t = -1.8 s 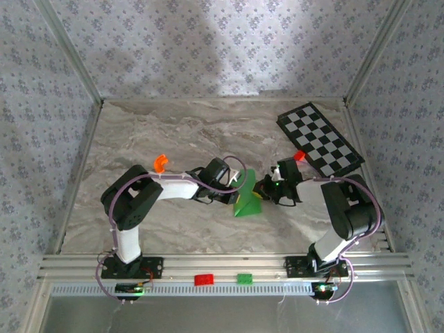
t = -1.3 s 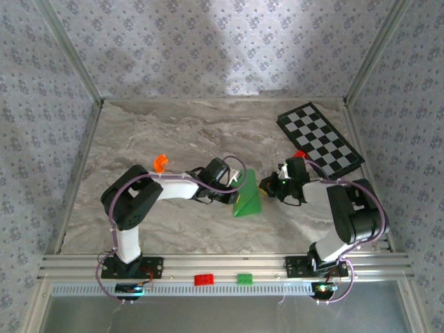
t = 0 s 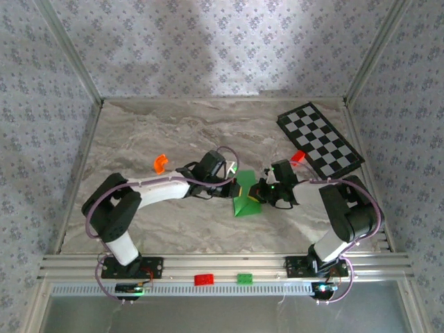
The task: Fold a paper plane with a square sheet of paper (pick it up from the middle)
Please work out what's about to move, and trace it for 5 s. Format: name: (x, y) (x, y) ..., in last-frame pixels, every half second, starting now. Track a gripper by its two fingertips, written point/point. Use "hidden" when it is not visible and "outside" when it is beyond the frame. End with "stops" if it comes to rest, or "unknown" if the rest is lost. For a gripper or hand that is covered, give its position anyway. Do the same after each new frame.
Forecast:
robot's left gripper: (240, 192)/(240, 192) (246, 202)/(246, 202) (246, 207)/(246, 207) (241, 212)/(241, 212) (249, 203)/(249, 203) (243, 213)/(243, 213) (238, 220)/(238, 220) (237, 217)/(237, 217) (245, 205)/(245, 205) (240, 212)/(240, 212) (239, 213)/(239, 213)

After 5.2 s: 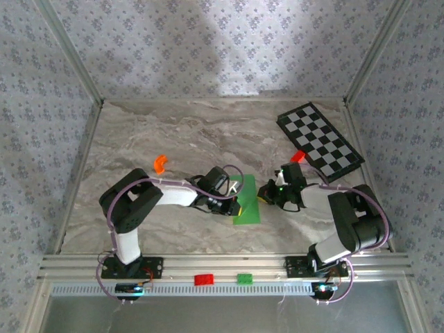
robot's left gripper: (239, 214)/(239, 214) (239, 214)/(239, 214) (239, 209)/(239, 209) (247, 209)/(248, 209) (245, 212)/(245, 212) (234, 222)/(235, 222) (240, 209)/(240, 210) (238, 217)/(238, 217) stops
robot's right gripper: (257, 195)/(258, 196) (251, 198)/(251, 198) (250, 199)/(250, 200) (250, 199)/(250, 200) (250, 200)/(251, 200) (251, 200)/(251, 200) (251, 200)/(251, 200) (251, 200)/(252, 200) (241, 207)/(242, 207) (246, 200)/(246, 200) (246, 206)/(246, 207)

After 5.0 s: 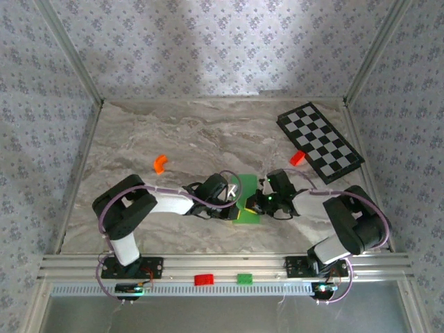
green paper sheet: (245, 198) (246, 198) (246, 199) (246, 199) (246, 200) (249, 205) (249, 207) (249, 207) (249, 207) (252, 195) (262, 189)
robot's left gripper: (238, 216)/(238, 216) (239, 216)/(239, 216) (242, 204)/(243, 204) (239, 204)/(239, 204) (239, 203)/(239, 204) (243, 209)/(243, 209) (243, 213)/(243, 213) (243, 213)/(244, 213) (243, 213)/(243, 213) (232, 196)/(233, 196) (188, 190)/(193, 189)
robot's right gripper: (245, 207)/(246, 207) (262, 194)/(262, 194) (262, 199)/(267, 203) (257, 212)/(264, 216) (253, 216)/(260, 220) (250, 204)/(257, 209) (254, 204)/(260, 209) (255, 203)/(258, 206) (257, 205)/(258, 206) (257, 191)/(257, 191) (260, 178)/(261, 178)

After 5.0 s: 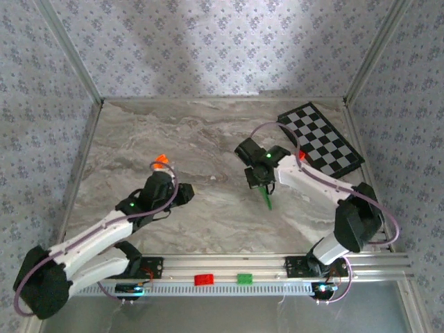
green paper sheet: (262, 189) (243, 191) (223, 194) stops
robot's left gripper: (188, 190)/(192, 189) (166, 194)/(171, 191) (161, 197)/(167, 194) (184, 199)/(190, 195) (201, 196)/(209, 192) (209, 200)/(215, 196) (212, 199)/(218, 196) (215, 198)/(218, 195) (215, 195)/(216, 194) stops
robot's right gripper: (261, 178)/(261, 178) (240, 179)/(241, 179) (206, 186)/(215, 186) (233, 186)/(233, 187) (234, 192)/(234, 193) (235, 193)/(236, 193) (235, 193)/(236, 193) (235, 192)/(236, 193) (235, 187)/(240, 190) (226, 200)/(234, 196) (222, 225)/(230, 210)

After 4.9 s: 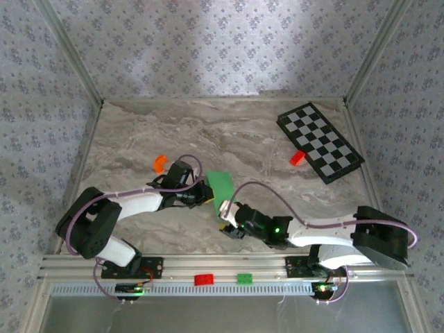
robot's left gripper: (213, 197)/(214, 196) (213, 197)/(214, 196) (213, 197)/(214, 196) (213, 197)/(215, 196) (213, 197)/(215, 196) (202, 197)/(211, 192) (192, 194)/(199, 189) (208, 184)/(211, 182) (223, 183)/(223, 183) (223, 188)/(223, 188) (223, 188)/(223, 188)
robot's right gripper: (222, 223)/(231, 209) (221, 217)/(228, 205) (223, 213)/(226, 207) (222, 213)/(225, 209) (223, 211)/(224, 210) (225, 211)/(225, 210) (220, 207)/(220, 206) (215, 211)/(215, 211) (216, 216)/(217, 216) (224, 208)/(225, 208) (227, 208)/(227, 208)

